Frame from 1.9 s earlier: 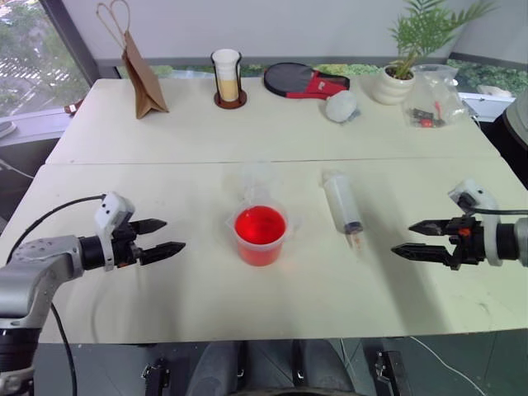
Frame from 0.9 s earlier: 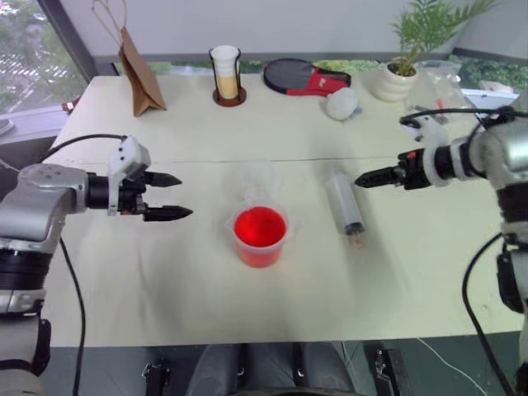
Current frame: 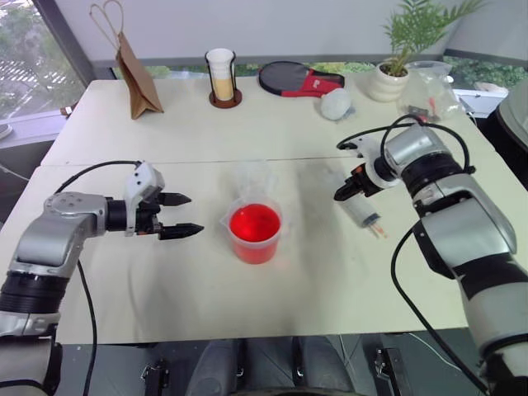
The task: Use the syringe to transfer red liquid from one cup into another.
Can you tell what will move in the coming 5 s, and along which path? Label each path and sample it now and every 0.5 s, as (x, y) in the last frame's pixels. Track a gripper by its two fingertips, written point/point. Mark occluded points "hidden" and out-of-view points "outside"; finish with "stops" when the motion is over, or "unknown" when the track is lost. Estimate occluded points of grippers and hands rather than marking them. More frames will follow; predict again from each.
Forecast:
large clear plastic syringe: (354, 201) (344, 113) (296, 117) (273, 143) (260, 168) (258, 180) (263, 180) (263, 180) (262, 176) (262, 172) (264, 140)
left gripper: (191, 200)/(204, 228) (188, 177)/(202, 202) (199, 125)/(213, 153) (217, 94)/(228, 134) (239, 86)/(245, 134) (245, 89)/(251, 138) (270, 123)/(266, 138) (273, 130)/(267, 136) (269, 111)/(264, 127) (265, 93)/(262, 119) (205, 102)/(214, 131)
right gripper: (341, 190)/(334, 199) (337, 102)/(327, 114) (296, 105)/(278, 120) (275, 131)/(255, 146) (262, 156)/(242, 172) (261, 167)/(243, 183) (265, 167)/(247, 183) (265, 167)/(247, 183) (264, 169)/(245, 185) (263, 171)/(244, 187) (265, 141)/(245, 159)

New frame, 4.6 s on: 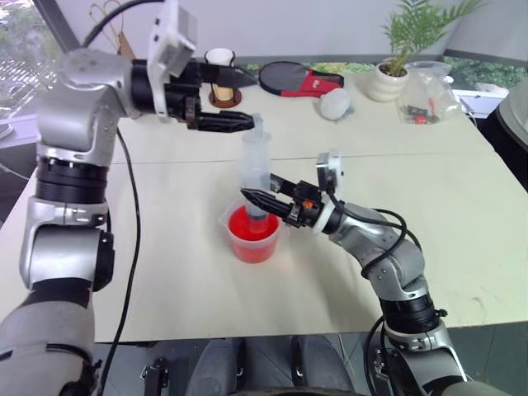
large clear plastic syringe: (257, 175) (266, 131) (283, 83) (261, 90) (249, 98) (249, 101) (246, 106) (244, 117) (244, 124) (262, 132) (308, 147)
left gripper: (258, 81)/(257, 123) (192, 107)/(203, 133) (193, 107)/(205, 133) (202, 48)/(218, 79) (224, 11)/(238, 49) (253, 28)/(252, 42) (254, 42)/(248, 47) (250, 59)/(245, 64) (248, 72)/(244, 76) (241, 88)/(239, 96) (224, 118)/(227, 135)
right gripper: (259, 173)/(241, 191) (266, 133)/(246, 151) (285, 78)/(262, 91) (264, 87)/(243, 98) (252, 97)/(233, 109) (252, 102)/(233, 115) (249, 107)/(230, 121) (248, 113)/(229, 128) (248, 115)/(229, 129) (265, 121)/(247, 134) (306, 138)/(293, 147)

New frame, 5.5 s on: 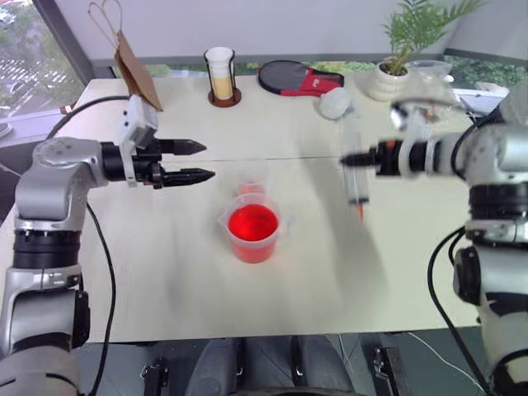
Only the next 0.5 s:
large clear plastic syringe: (354, 162) (353, 199)
left gripper: (207, 148)/(215, 173) (212, 166)/(221, 189)
right gripper: (346, 155)/(339, 161) (344, 188)/(338, 194)

